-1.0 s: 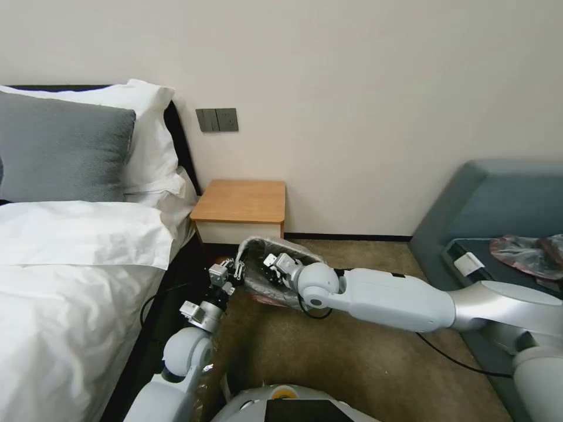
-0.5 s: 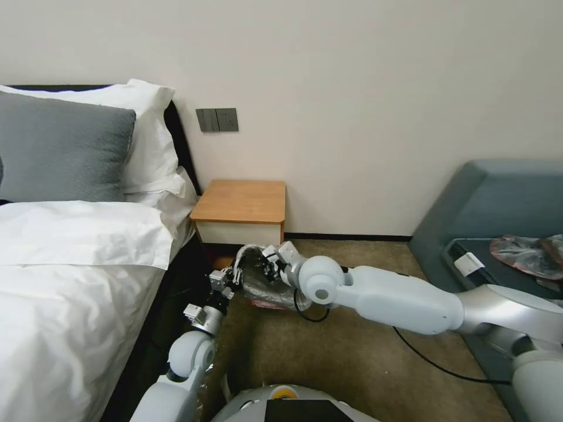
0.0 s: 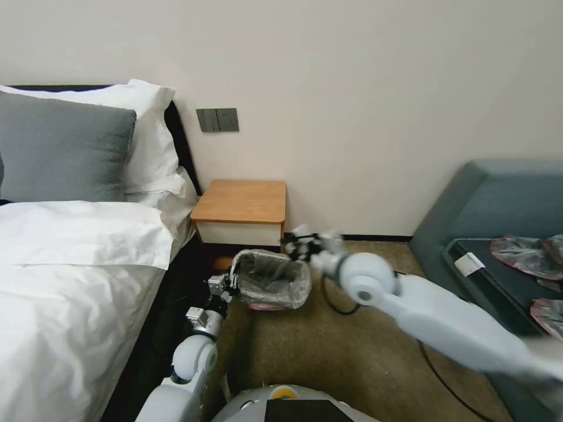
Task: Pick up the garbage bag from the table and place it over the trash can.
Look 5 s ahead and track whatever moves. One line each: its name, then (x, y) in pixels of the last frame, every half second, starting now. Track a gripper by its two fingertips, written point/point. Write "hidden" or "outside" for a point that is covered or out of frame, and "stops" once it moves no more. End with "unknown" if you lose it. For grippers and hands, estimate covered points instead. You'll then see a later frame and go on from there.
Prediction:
trash can with plastic liner: (270, 280) (268, 287) (266, 294) (272, 306) (275, 311) (273, 307) stops
robot's left gripper: (237, 262)/(240, 262) (230, 270)/(233, 270) (229, 276)/(231, 276) (236, 289)/(238, 289) (242, 296)/(244, 295) (237, 297)/(249, 296) (226, 296)/(251, 293) (213, 274)/(242, 274) (207, 275)/(239, 275) (207, 275)/(239, 275) unknown
robot's right gripper: (281, 240)/(280, 240) (323, 234)/(307, 240) (353, 259)/(322, 264) (364, 263)/(330, 266) (365, 263)/(331, 265) (366, 264)/(331, 265) (365, 265)/(330, 267) (382, 276)/(347, 273) (389, 277)/(353, 273) (389, 277)/(353, 273) unknown

